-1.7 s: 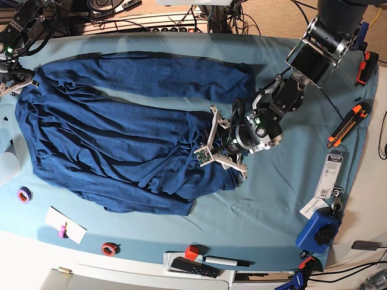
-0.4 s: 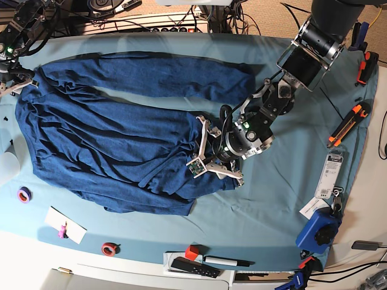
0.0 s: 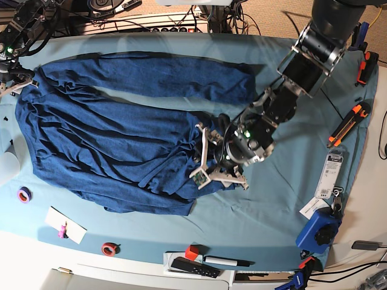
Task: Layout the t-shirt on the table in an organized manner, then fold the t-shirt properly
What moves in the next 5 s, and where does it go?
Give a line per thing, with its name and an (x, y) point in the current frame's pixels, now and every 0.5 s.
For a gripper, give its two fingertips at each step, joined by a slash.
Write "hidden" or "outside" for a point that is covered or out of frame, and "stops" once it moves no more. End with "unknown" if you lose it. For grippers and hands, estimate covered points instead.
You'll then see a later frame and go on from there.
robot's left gripper: (209, 179)/(197, 164) (208, 185)/(197, 172) (201, 174)/(201, 173) (223, 240)/(223, 239) (258, 241)/(241, 227) (242, 181)/(229, 173) (281, 156)/(270, 155) (256, 158)/(244, 146) (235, 146)/(225, 131) (238, 133)/(237, 131) (266, 138)/(263, 130)

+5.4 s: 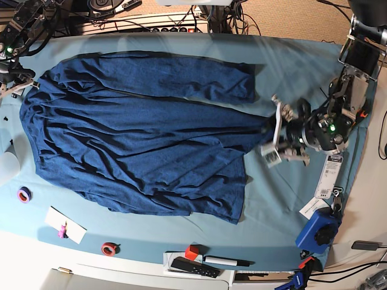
blue long-sleeved t-shirt: (138, 135) (138, 135) (138, 135) (138, 135) (138, 135) (139, 135) (139, 135) (140, 135) (141, 136) (144, 138) (145, 140)
robot's left gripper: (267, 146)/(259, 132) (252, 171)/(240, 163) (263, 173)/(253, 171) (237, 168)/(227, 166) (236, 180)/(231, 179) (243, 178)/(238, 178) (233, 177)/(229, 176) (252, 186)/(251, 186) (261, 204)/(260, 203) (263, 234)/(263, 234) (242, 251)/(241, 251)

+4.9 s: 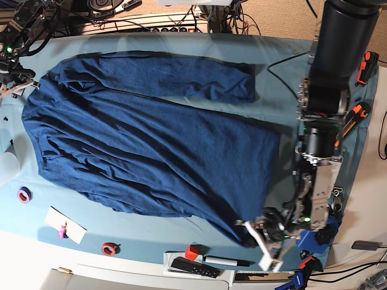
blue long-sleeved t-shirt: (145, 140) (143, 143) (141, 147) (139, 148) (136, 142) (135, 138) stops
robot's left gripper: (249, 248)/(248, 248) (223, 279)/(223, 279) (196, 284)/(196, 284) outside (213, 270)/(194, 257) (268, 209)/(252, 200) (252, 191)/(237, 182) (250, 200)/(234, 191) (247, 192)/(232, 184) (242, 187)/(233, 182) (235, 185)/(234, 185)

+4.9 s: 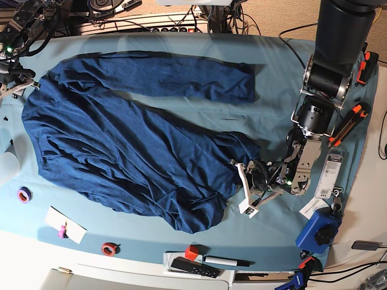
blue long-sleeved t-shirt: (135, 138) (135, 138) (136, 137) (138, 135) (140, 135) (142, 135) stops
robot's left gripper: (236, 184)/(235, 183) (221, 199)/(221, 199) (231, 184)/(230, 184) (265, 151)/(264, 151) (255, 115)/(254, 115) (274, 138)/(274, 137) (276, 118)/(276, 117) (285, 130)/(277, 123) (303, 118)/(294, 108) (287, 103)/(277, 93) (263, 92)/(253, 81)
robot's right gripper: (21, 90)/(9, 85) (21, 90)/(9, 85) (21, 90)/(9, 85) (21, 90)/(9, 86) (21, 90)/(9, 86) (21, 90)/(9, 86) (21, 90)/(9, 86) (21, 90)/(9, 86) (22, 91)/(10, 86) (24, 90)/(12, 87) (29, 92)/(16, 89)

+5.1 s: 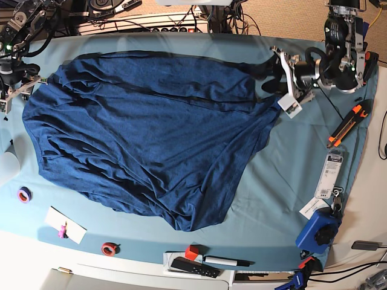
robot's left gripper: (264, 90)/(253, 79) (269, 112)/(258, 101) (286, 151)/(277, 143) (294, 158)/(285, 148) (267, 110)/(260, 100) (265, 79)/(258, 60) (257, 89)/(245, 73) (255, 88)/(246, 76) (253, 75)/(252, 74) (287, 84)/(287, 82) (287, 64)/(286, 63)
robot's right gripper: (30, 92)/(18, 90) (32, 93)/(19, 91) (32, 94)/(19, 91) (31, 96)/(18, 94) (31, 98)/(18, 95) (31, 98)/(18, 95) (31, 97)/(18, 95) (31, 97)/(18, 95) (31, 97)/(18, 95) (31, 97)/(18, 95) (39, 104)/(29, 101)

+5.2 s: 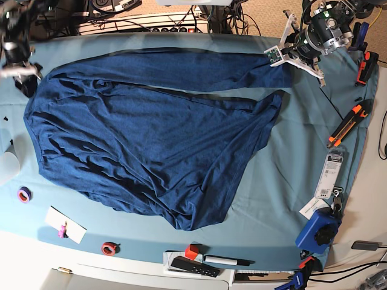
blue long-sleeved t-shirt: (147, 132) (147, 132) (147, 132) (145, 131) (142, 129) (138, 126) (138, 127) (138, 133) (139, 137) (140, 140) (141, 142)
robot's left gripper: (285, 64)/(285, 63) (285, 64)/(284, 63) (285, 64)/(284, 63) (284, 65)/(283, 63) (275, 65)/(274, 64) (261, 44)/(260, 42) (266, 59)/(265, 58) (262, 96)/(261, 95) (253, 112)/(253, 110) (260, 127)/(259, 126) (260, 128)/(258, 125)
robot's right gripper: (37, 94)/(31, 89) (56, 74)/(54, 68) (64, 71)/(63, 71) (43, 69)/(43, 68) (28, 61)/(28, 61) (18, 62)/(18, 61) (17, 62)/(16, 62) (23, 70)/(23, 70) (38, 98)/(38, 98) (27, 108)/(27, 108) (29, 104)/(26, 101)

